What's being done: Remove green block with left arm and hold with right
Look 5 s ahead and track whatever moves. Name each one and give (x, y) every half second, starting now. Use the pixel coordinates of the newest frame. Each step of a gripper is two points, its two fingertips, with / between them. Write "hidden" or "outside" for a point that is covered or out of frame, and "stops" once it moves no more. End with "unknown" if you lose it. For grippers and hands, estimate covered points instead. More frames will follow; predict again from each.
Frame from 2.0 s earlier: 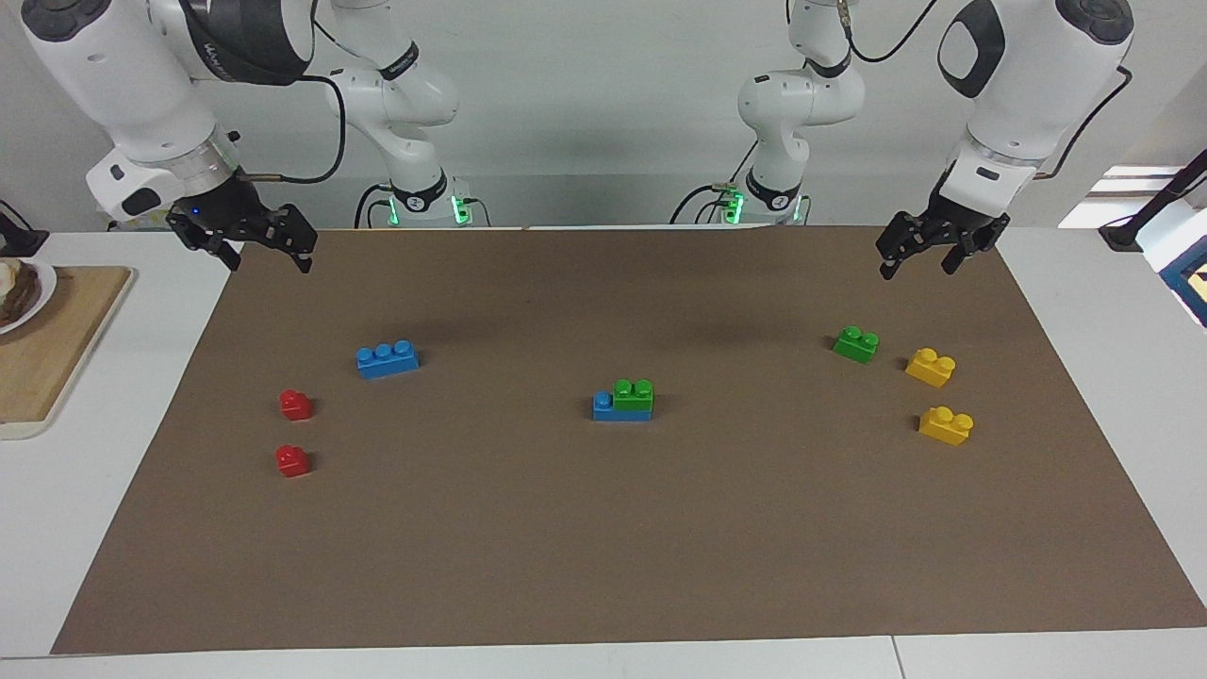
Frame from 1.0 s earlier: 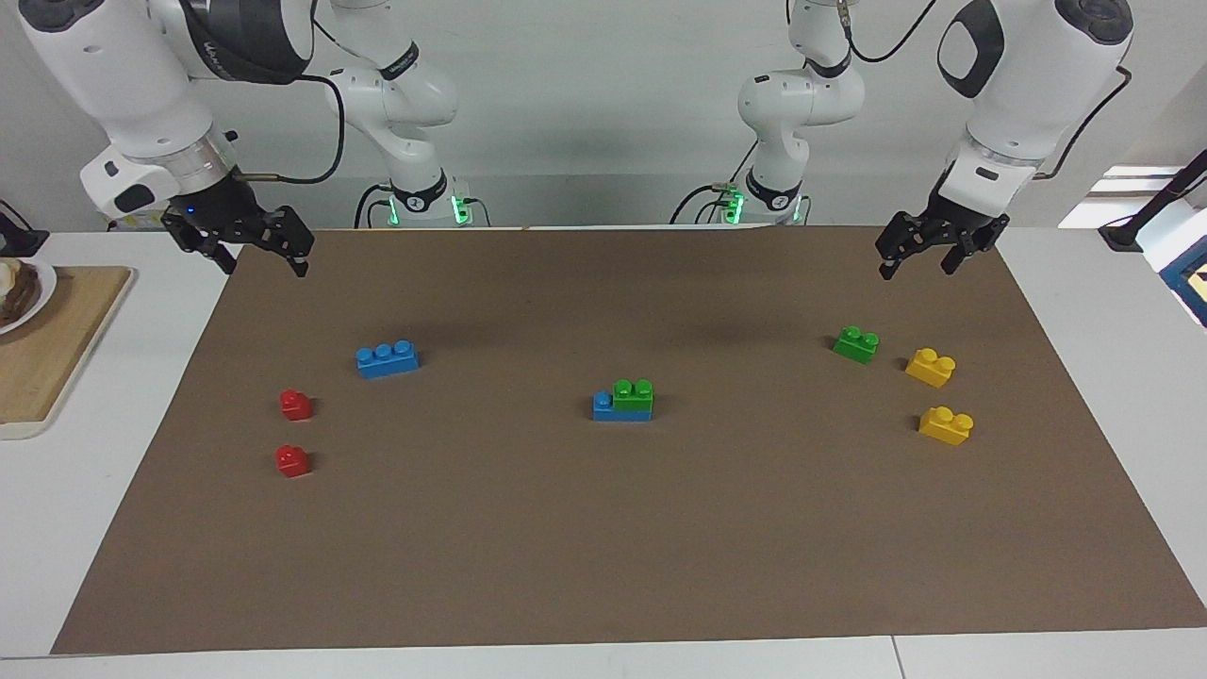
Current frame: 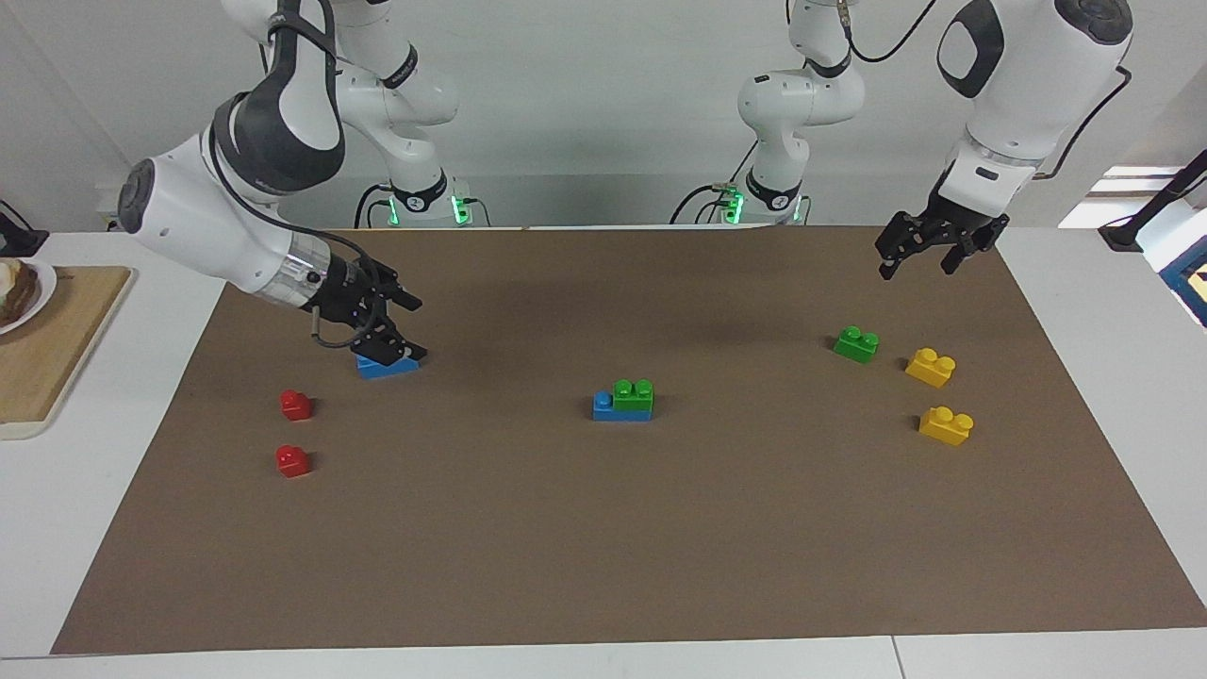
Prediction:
robot's left gripper: (889, 275)/(946, 269) (887, 277)/(941, 266) (855, 292)/(897, 269) (812, 311)/(835, 277) (747, 345)/(746, 303) (698, 377)/(685, 333) (662, 395)/(647, 351) (650, 405)/(635, 361) (645, 412)/(629, 368) stops
robot's right gripper: (417, 309)/(422, 354) (484, 334)/(486, 380) (527, 348)/(527, 393) (560, 364)/(560, 407) (583, 379)/(581, 421) (599, 382)/(597, 423) (604, 385)/(603, 425) (602, 390)/(601, 429) (604, 395)/(602, 426) (606, 404)/(605, 421) (607, 406)/(606, 422)

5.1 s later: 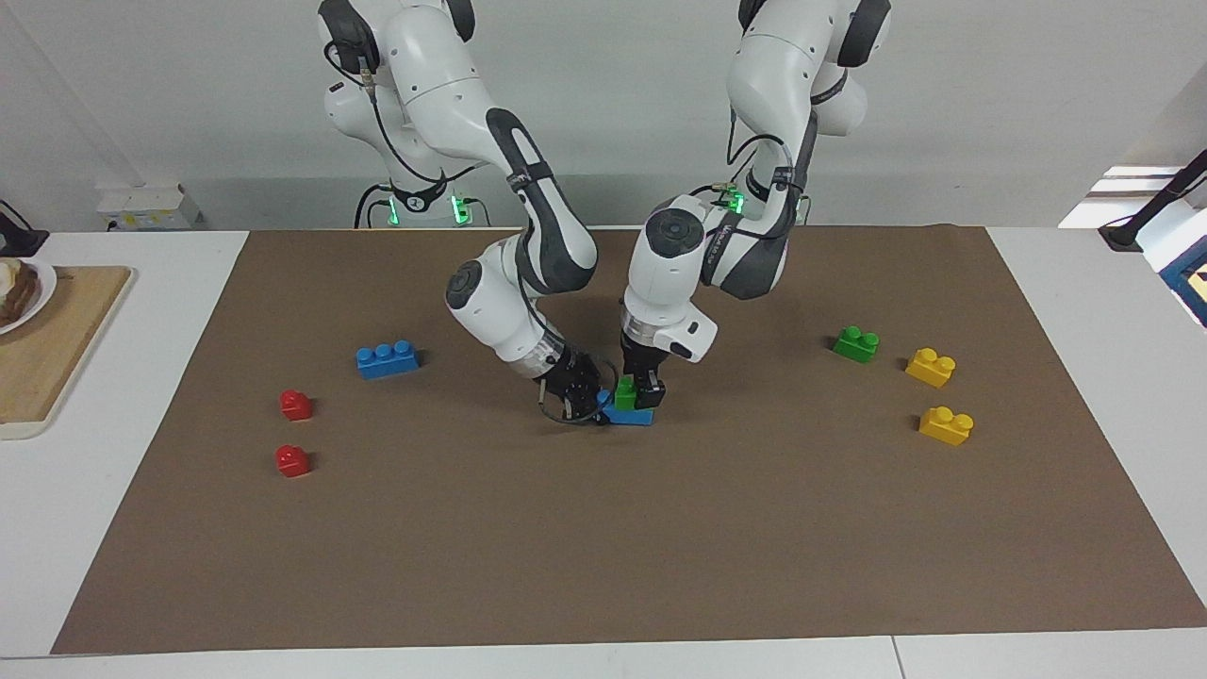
green block: (632, 392) (632, 390) (641, 377) (695, 360) (758, 370) (828, 389) (835, 395) (844, 402) (855, 408) stops
long blue block: (626, 409) (626, 409) (626, 409) (603, 415) (512, 425) (390, 430) stops
robot's left gripper: (641, 409)/(629, 376) (641, 407)/(635, 389) (669, 378)/(661, 362) (728, 373)/(725, 355) (804, 387)/(807, 371) (838, 404)/(841, 388) (846, 408)/(849, 394) (848, 419)/(852, 404) (866, 422)/(870, 408) (867, 430)/(878, 395) (887, 406)/(908, 368)
robot's right gripper: (607, 407)/(606, 422) (607, 407)/(607, 422) (608, 407)/(607, 422) (575, 417)/(574, 435) (423, 432)/(420, 451) (378, 429)/(374, 447) (381, 428)/(378, 445) (379, 430)/(375, 448) (368, 413)/(358, 458) (337, 389)/(329, 435) (277, 350)/(295, 384)

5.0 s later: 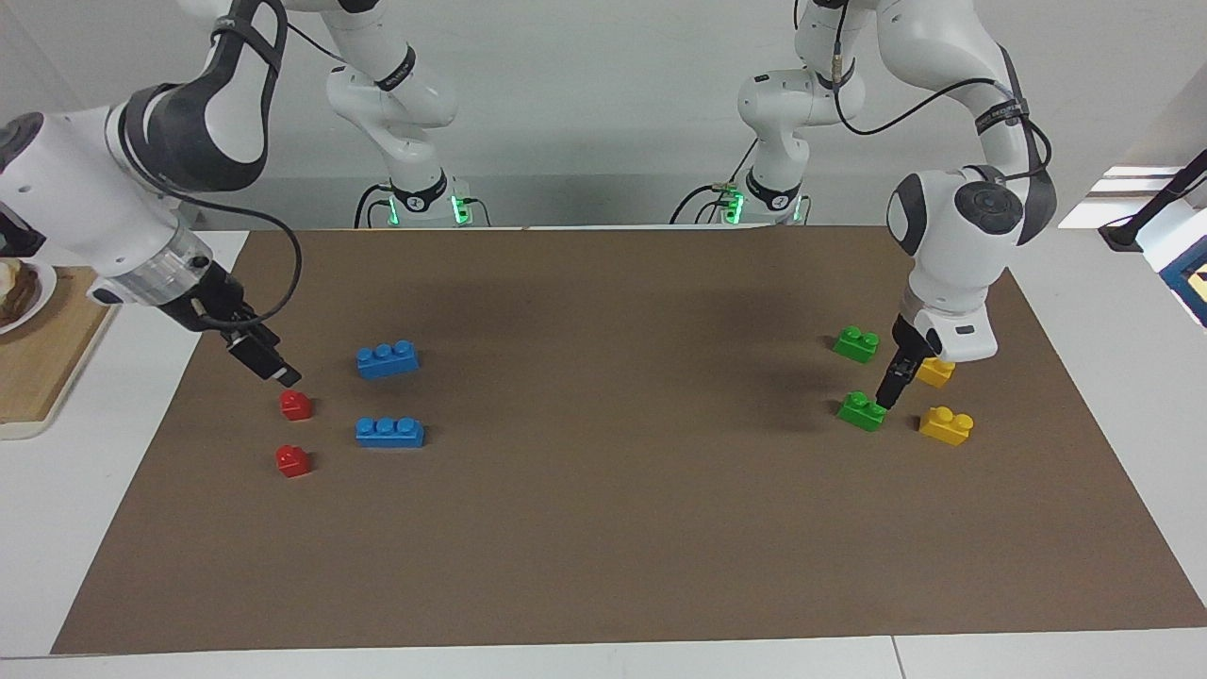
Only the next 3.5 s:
robot's left gripper: (887, 404)/(909, 367) (896, 358)/(943, 334) (892, 289)/(951, 280) (887, 262)/(947, 255) stops
robot's right gripper: (275, 346)/(295, 380) (257, 262)/(312, 273) (263, 237)/(330, 236) (260, 238)/(327, 239) stops

